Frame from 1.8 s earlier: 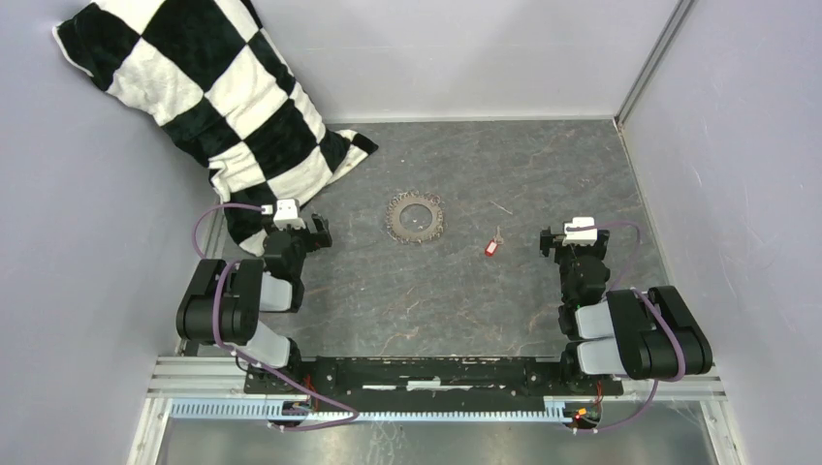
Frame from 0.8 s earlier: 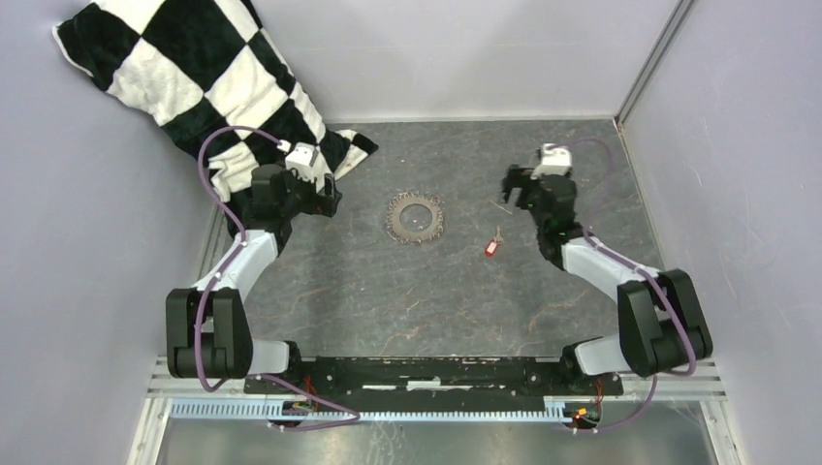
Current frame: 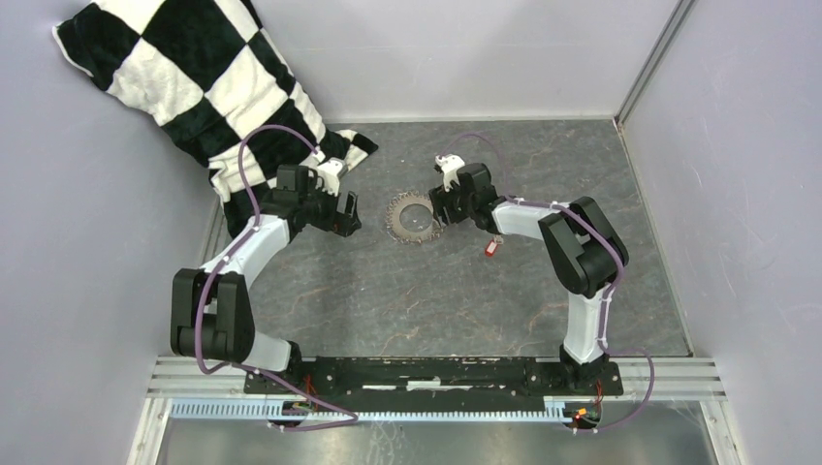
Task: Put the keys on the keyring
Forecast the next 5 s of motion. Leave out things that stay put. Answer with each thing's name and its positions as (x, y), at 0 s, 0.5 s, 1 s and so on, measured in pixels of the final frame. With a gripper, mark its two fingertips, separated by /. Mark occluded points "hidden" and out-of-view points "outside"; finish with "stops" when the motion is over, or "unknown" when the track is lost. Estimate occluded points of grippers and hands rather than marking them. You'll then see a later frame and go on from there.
large metal ring disc with small keyrings: (415, 217) (415, 218) (414, 220) (413, 224) (410, 236) (407, 257) (413, 273) (401, 272) (396, 262) (388, 267) (382, 269)
robot's left gripper: (332, 214)/(359, 224) (332, 216)/(359, 228) (333, 217)/(360, 229) (345, 213)/(371, 227) (359, 189)/(379, 214) (372, 213)/(378, 237) (371, 234)/(372, 254) (383, 243)/(381, 260) (385, 238)/(384, 261) (382, 247)/(382, 251) (380, 253)/(380, 255)
robot's right gripper: (436, 215)/(455, 205) (434, 207)/(447, 198) (436, 208)/(442, 203) (442, 215)/(442, 215) (420, 222)/(420, 222) (404, 232)/(404, 232) (400, 246)/(400, 246) (387, 240)/(387, 240) (379, 237)/(379, 237) (376, 243)/(376, 243) (375, 250)/(375, 250)

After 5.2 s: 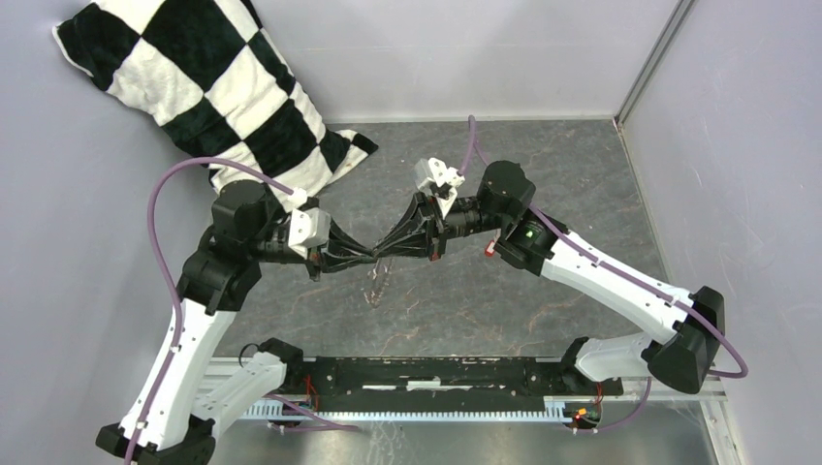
large metal ring disc with small keyrings: (380, 268) (381, 268) (381, 270) (381, 275) (381, 279) (378, 280) (370, 286) (367, 283) (367, 294) (369, 288) (375, 280)
robot's left gripper: (379, 256)/(379, 257) (379, 247)/(379, 266) (377, 252)/(377, 267) (377, 250)/(377, 258) (376, 256)/(376, 256) (372, 260)/(372, 260) (368, 266)/(368, 266) (366, 264)/(366, 264) (365, 275)/(365, 275) (368, 269)/(368, 269) (373, 255)/(373, 255)
robot's right gripper: (374, 252)/(374, 252) (374, 253)/(374, 253) (370, 248)/(370, 248) (370, 250)/(370, 250) (370, 258)/(368, 251) (378, 263)/(372, 238) (381, 262)/(378, 240) (375, 264)/(374, 248) (382, 268)/(381, 253) (389, 274)/(387, 255) (388, 261)/(387, 241)

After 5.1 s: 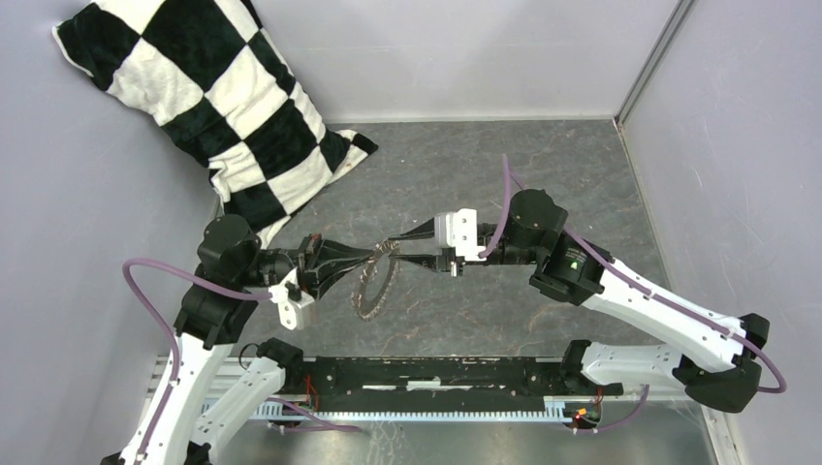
large metal ring disc with small keyrings: (376, 279) (380, 276) (383, 274) (384, 275) (386, 276) (390, 274) (394, 270) (394, 267) (392, 267) (385, 270) (385, 270)
robot's left gripper: (375, 254)/(375, 254) (376, 249)/(376, 249) (376, 250)/(376, 250) (377, 252)/(377, 252) (372, 230)/(375, 258) (366, 243)/(369, 271) (367, 262)/(368, 284) (363, 261)/(364, 284) (363, 248)/(365, 262) (368, 254)/(369, 266) (366, 254)/(367, 264)
robot's right gripper: (389, 256)/(389, 240) (382, 256)/(381, 242) (373, 260)/(372, 252) (369, 253)/(369, 253) (377, 251)/(377, 251) (387, 247)/(387, 247) (391, 242)/(391, 242) (391, 239)/(391, 239) (389, 240)/(389, 240) (383, 245)/(383, 245) (381, 246)/(381, 246)

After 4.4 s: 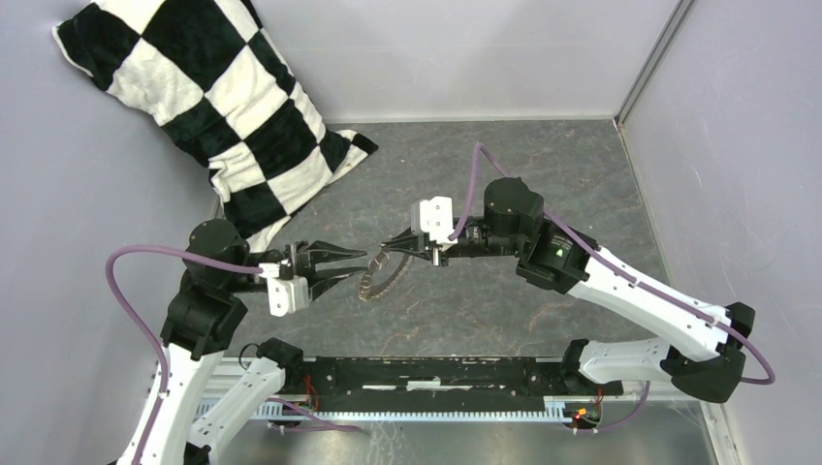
robot's right gripper: (383, 244)/(383, 244) (381, 246)/(381, 246) (382, 245)/(382, 245) (381, 247)/(381, 247) (377, 247)/(377, 247) (374, 248)/(374, 248) (370, 248)/(370, 248) (369, 251)/(369, 251) (370, 256)/(370, 256) stops

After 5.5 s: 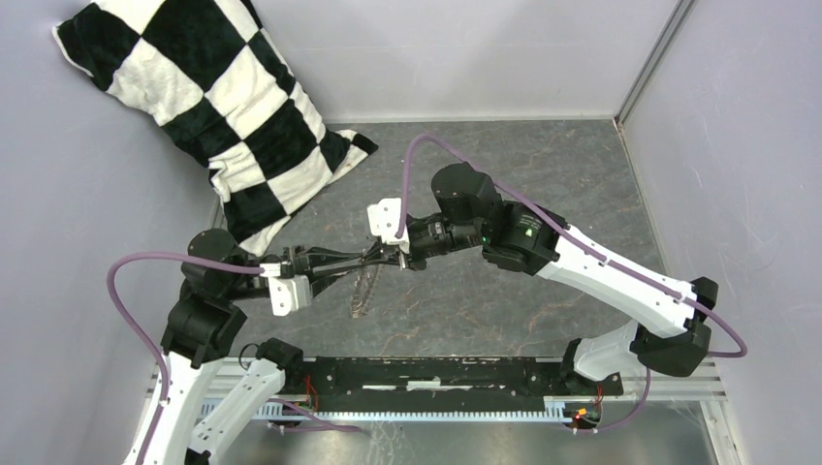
large metal ring disc with small keyrings: (366, 279) (365, 279) (364, 280) (365, 279) (372, 281) (372, 286) (368, 294) (365, 299) (366, 289) stops
robot's left gripper: (365, 256)/(365, 262) (362, 253)/(364, 269) (360, 253)/(361, 265) (360, 260)/(360, 260) (359, 257)/(359, 259) (359, 259)/(359, 259) (361, 264)/(361, 264) (361, 276)/(361, 276) (360, 269)/(360, 269) (363, 254)/(363, 254) (363, 255)/(363, 255)
robot's right gripper: (362, 261)/(362, 261) (360, 263)/(360, 263) (358, 263)/(358, 263) (356, 261)/(356, 261) (355, 259)/(355, 259) (354, 260)/(354, 260) (370, 275)/(368, 254) (385, 267)/(385, 248) (381, 270)/(380, 254) (385, 267)/(385, 251) (371, 269)/(370, 256)

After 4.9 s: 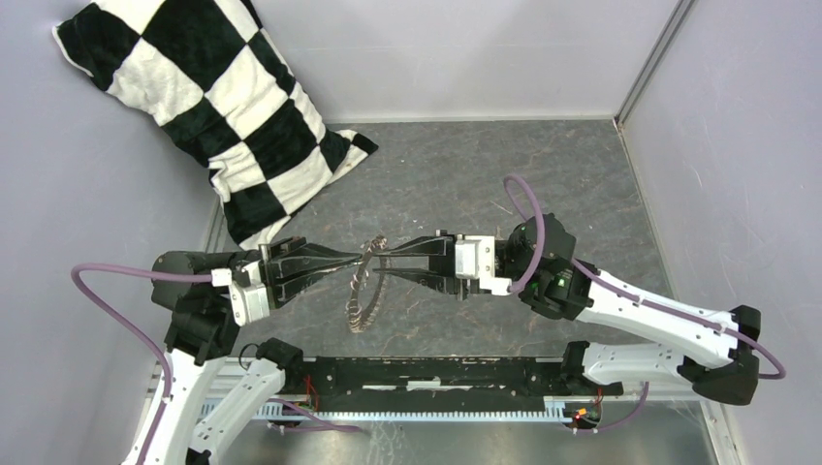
large metal ring disc with small keyrings: (367, 284) (370, 283) (375, 286) (381, 290) (390, 283) (394, 287) (398, 292) (401, 293) (403, 286) (402, 285) (395, 291)
robot's left gripper: (363, 254)/(363, 254) (363, 255)/(363, 255) (364, 256)/(364, 256) (362, 238)/(366, 268) (360, 245)/(364, 274) (366, 235)/(367, 283) (380, 264)/(378, 280) (376, 271)/(376, 271) (374, 259)/(374, 259) (370, 260)/(370, 260) (365, 264)/(365, 264)
robot's right gripper: (374, 268)/(373, 255) (367, 268)/(366, 254) (360, 263)/(360, 257) (356, 247)/(356, 247) (367, 257)/(367, 257) (368, 278)/(368, 278) (354, 285)/(354, 285) (377, 260)/(375, 220) (447, 236)/(465, 185) (437, 259)/(448, 212) (440, 258)/(450, 211)

